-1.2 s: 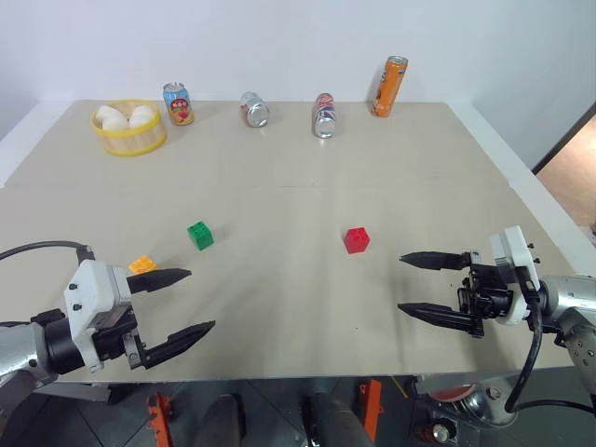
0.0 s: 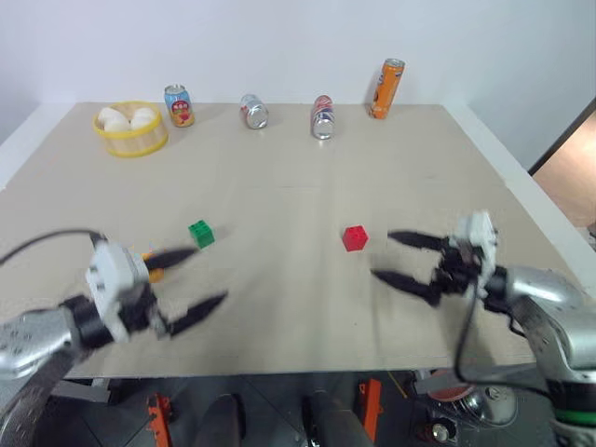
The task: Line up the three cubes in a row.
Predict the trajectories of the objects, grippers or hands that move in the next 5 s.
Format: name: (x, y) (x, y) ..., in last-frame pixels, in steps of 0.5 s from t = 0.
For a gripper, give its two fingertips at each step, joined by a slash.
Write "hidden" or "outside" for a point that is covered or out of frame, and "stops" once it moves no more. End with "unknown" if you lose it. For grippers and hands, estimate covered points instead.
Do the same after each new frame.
red cube: (356, 239) (356, 239) (356, 239) (346, 251) (335, 267) (329, 278) (328, 281) stops
green cube: (200, 235) (201, 234) hidden hidden hidden (200, 235) (200, 235) (200, 235) (196, 234) (217, 249) (251, 271)
left gripper: (198, 249)/(228, 293) (238, 212)/(268, 248) (256, 214)/(283, 252) (256, 232)/(278, 273) (254, 254)/(270, 300) (247, 262)/(260, 308) (218, 233)/(235, 270) (189, 204)/(210, 233) (197, 217)/(214, 238) (222, 238)/(232, 258) (258, 261)/(264, 284)
right gripper: (387, 234)/(370, 271) (375, 221)/(347, 220) (366, 229)/(342, 230) (349, 242)/(334, 252) (329, 258)/(324, 275) (315, 264)/(315, 287) (300, 235)/(299, 267) (286, 205)/(283, 246) (287, 191)/(278, 228) (307, 210)/(302, 250) (328, 229)/(327, 272)

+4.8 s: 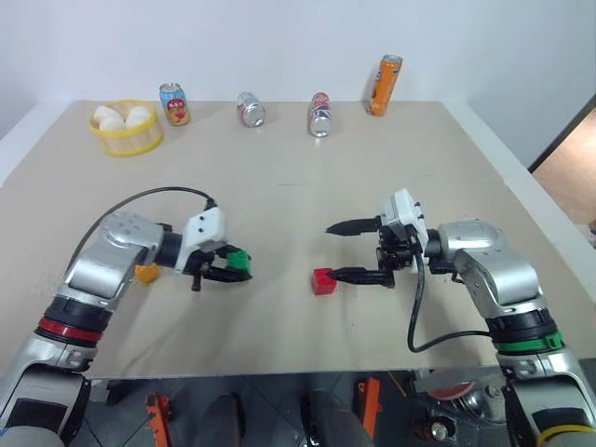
green cube: (238, 264) (269, 281) (268, 288) stops
yellow cube: (143, 269) hidden (139, 267) (137, 270) (133, 271) (133, 271) (165, 276) (200, 281) (211, 285) stops
left gripper: (247, 254)/(252, 277) (275, 270)/(282, 294) (277, 272)/(283, 305) (236, 236)/(248, 274) (127, 249)/(147, 278) (126, 258)/(146, 281) (166, 266)/(180, 288) (209, 274)/(215, 296) (223, 280)/(225, 300) (227, 279)/(224, 315) (210, 216)/(222, 253)
right gripper: (325, 230)/(326, 274) (332, 226)/(330, 270) (332, 224)/(330, 268) (318, 210)/(316, 256) (282, 210)/(285, 257) (278, 214)/(282, 261) (289, 219)/(292, 266) (301, 225)/(303, 271) (312, 231)/(313, 277) (315, 231)/(315, 277) (345, 212)/(340, 254)

